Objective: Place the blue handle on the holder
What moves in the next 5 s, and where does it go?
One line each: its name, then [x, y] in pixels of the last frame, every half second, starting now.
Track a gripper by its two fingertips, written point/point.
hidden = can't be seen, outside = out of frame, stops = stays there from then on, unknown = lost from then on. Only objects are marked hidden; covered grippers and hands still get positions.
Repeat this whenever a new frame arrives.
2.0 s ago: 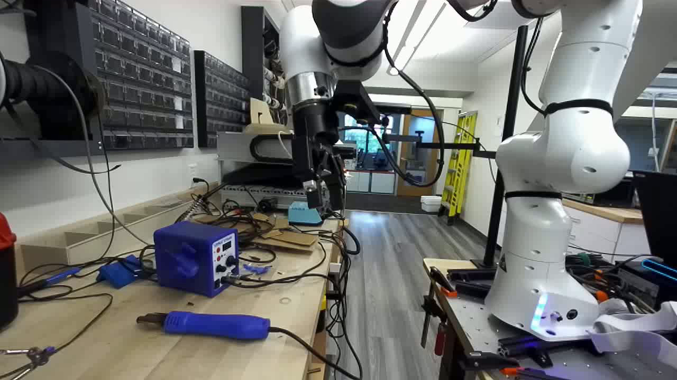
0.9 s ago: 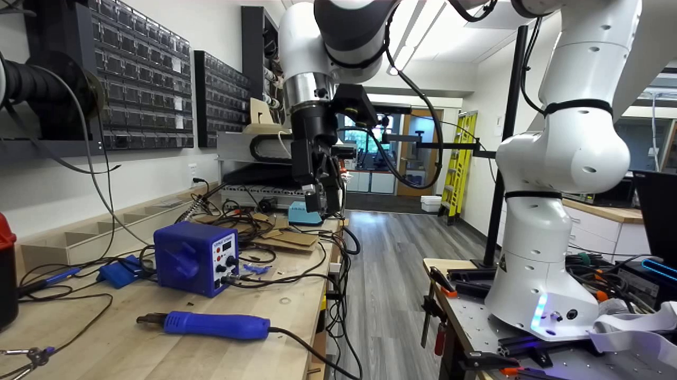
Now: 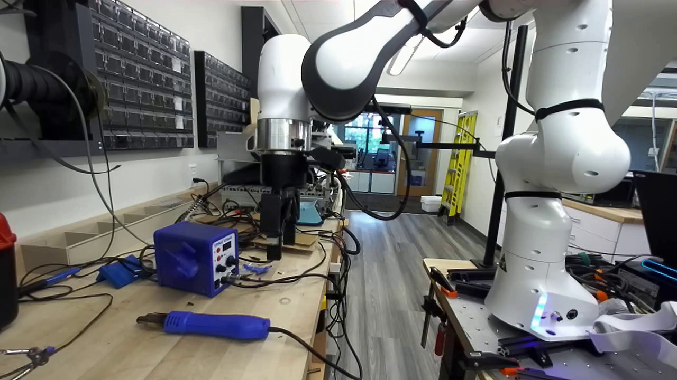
gripper: [288, 244]/[274, 258] [278, 255]/[265, 272] [278, 259]/[265, 277] [270, 277]/[260, 299] [254, 285]/[244, 308] [241, 294]/[230, 319] [236, 303]/[226, 328] [237, 307]/[228, 332] [236, 311]/[226, 336] [225, 321]/[215, 341] [218, 326]/[211, 337]

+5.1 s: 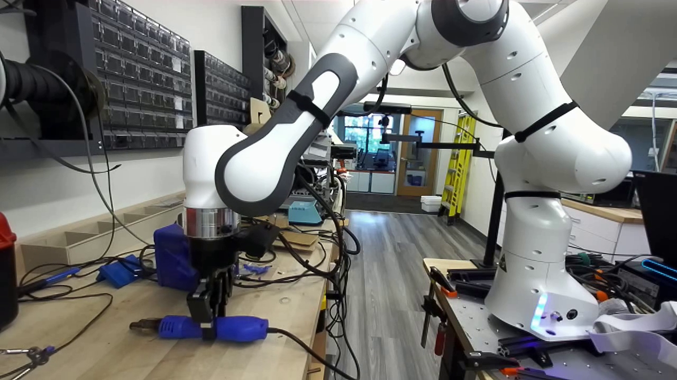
blue heat gun handle: [205, 328] [184, 307] [163, 275] [165, 249] [180, 240] [195, 246] [209, 258] [211, 263] [196, 253] [200, 259] [192, 258]
gripper: [218, 325]/[210, 336] [200, 308]/[190, 319] [175, 276]/[162, 284] [171, 247]/[157, 253] [188, 237]/[174, 242] [203, 242]/[189, 248] [218, 258]/[205, 265] [219, 261]/[206, 268] [205, 249]/[192, 257] [209, 257]/[197, 264] [196, 254]/[183, 262]

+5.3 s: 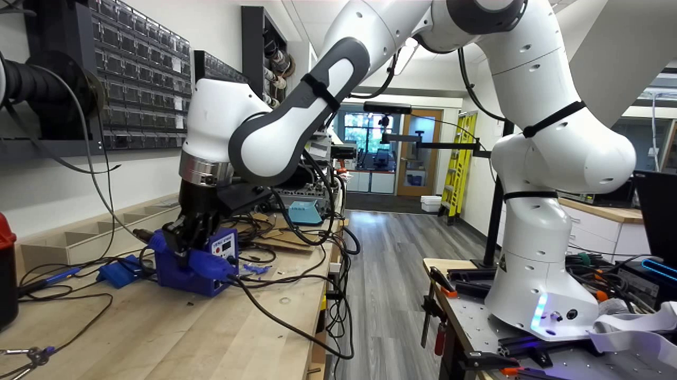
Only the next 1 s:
gripper: [196, 254]/[183, 262] [199, 251]/[172, 267] [196, 243]/[162, 262]

